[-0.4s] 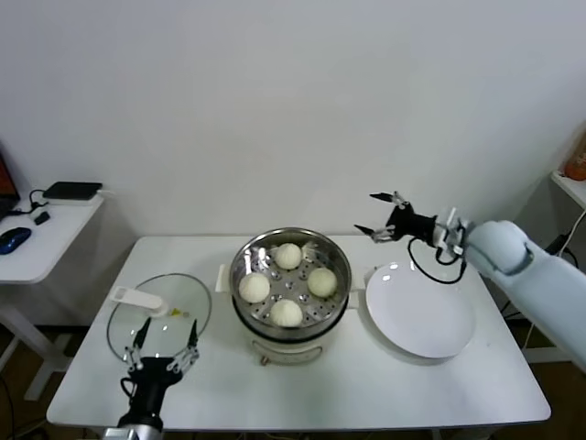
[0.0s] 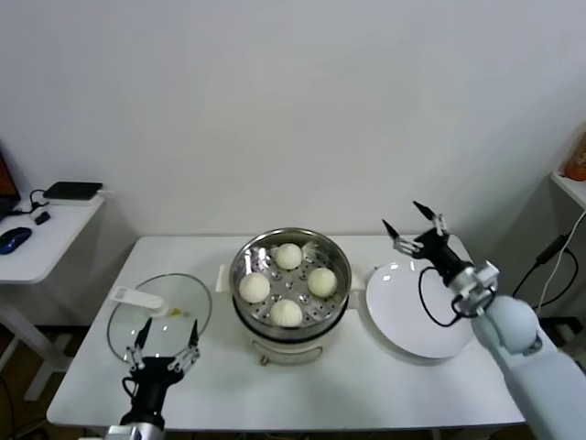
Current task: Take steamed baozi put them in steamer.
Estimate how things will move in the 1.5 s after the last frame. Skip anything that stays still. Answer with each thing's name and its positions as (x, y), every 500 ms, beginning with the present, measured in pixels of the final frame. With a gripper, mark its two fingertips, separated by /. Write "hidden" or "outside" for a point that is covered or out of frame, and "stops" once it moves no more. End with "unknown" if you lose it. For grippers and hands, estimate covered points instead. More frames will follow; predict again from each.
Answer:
robot's right gripper: (408, 195)/(378, 215) (442, 269)/(407, 276) (447, 306)/(412, 309) (444, 315)/(408, 318)

